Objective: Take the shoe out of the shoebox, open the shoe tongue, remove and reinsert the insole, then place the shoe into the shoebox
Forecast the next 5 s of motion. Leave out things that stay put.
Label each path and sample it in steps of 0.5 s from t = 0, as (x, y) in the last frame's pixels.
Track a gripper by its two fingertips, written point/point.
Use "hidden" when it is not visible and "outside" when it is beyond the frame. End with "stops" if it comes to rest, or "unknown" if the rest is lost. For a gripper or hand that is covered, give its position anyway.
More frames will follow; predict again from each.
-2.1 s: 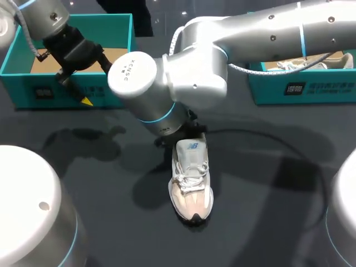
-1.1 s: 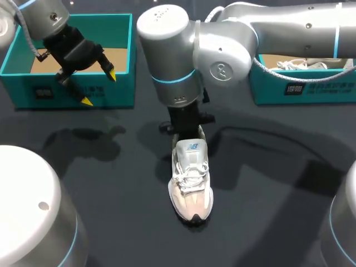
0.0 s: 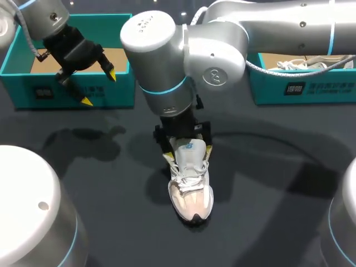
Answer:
robot's right gripper: (174, 156)/(204, 151) (172, 153)/(201, 146) (174, 159)/(204, 153) (173, 168)/(205, 164) (182, 181)/(210, 178) (187, 169)/(197, 167) (186, 159)/(194, 157) (184, 157)/(193, 155) (180, 152)/(197, 143) (180, 143)/(198, 119) (189, 136)/(192, 109)

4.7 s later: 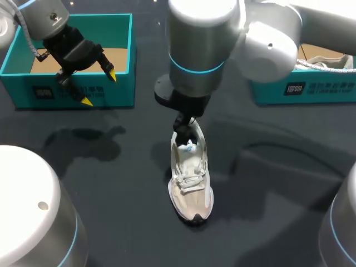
white and beige sneaker: (191, 172) (191, 172) (191, 172) (191, 172) (191, 172) (191, 170) (191, 168) (202, 157) (226, 131) (245, 102) (275, 60)
robot's right gripper: (183, 144)/(195, 118) (192, 135)/(190, 107) (188, 133)/(185, 107) (186, 135)/(183, 111) (189, 136)/(188, 115) (189, 139)/(189, 124) (187, 135)/(187, 131) (194, 122)/(194, 117) (219, 87)/(219, 82) (232, 74)/(232, 69) (271, 19)/(271, 14)

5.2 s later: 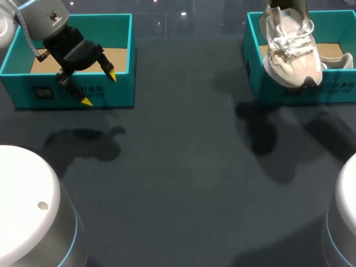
white and beige sneaker: (291, 40) (294, 29) (322, 12) (339, 5) (329, 8) (317, 8) (314, 6) (316, 1) (310, 8) (307, 17) (307, 24)
robot's right gripper: (279, 7)/(279, 2) outside outside outside outside outside outside outside (353, 3)/outside (349, 17)/(355, 17) (349, 17)/(355, 17)

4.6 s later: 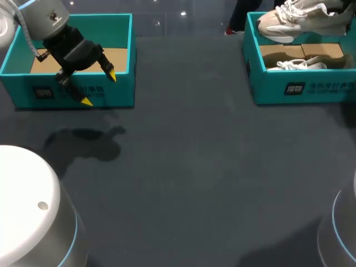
white and beige sneaker: (307, 19) (306, 26) (306, 32) (305, 36) (303, 41) (302, 43) stops
robot's right gripper: (349, 17)/(355, 16) (348, 19)/(354, 19) (348, 32)/(353, 32) (344, 36)/(350, 36) (343, 40)/(348, 40) (341, 44)/(346, 44) (337, 47)/(342, 47) (337, 48)/(342, 48) (334, 49)/(342, 49) (332, 42)/(344, 42) (327, 31)/(354, 30)

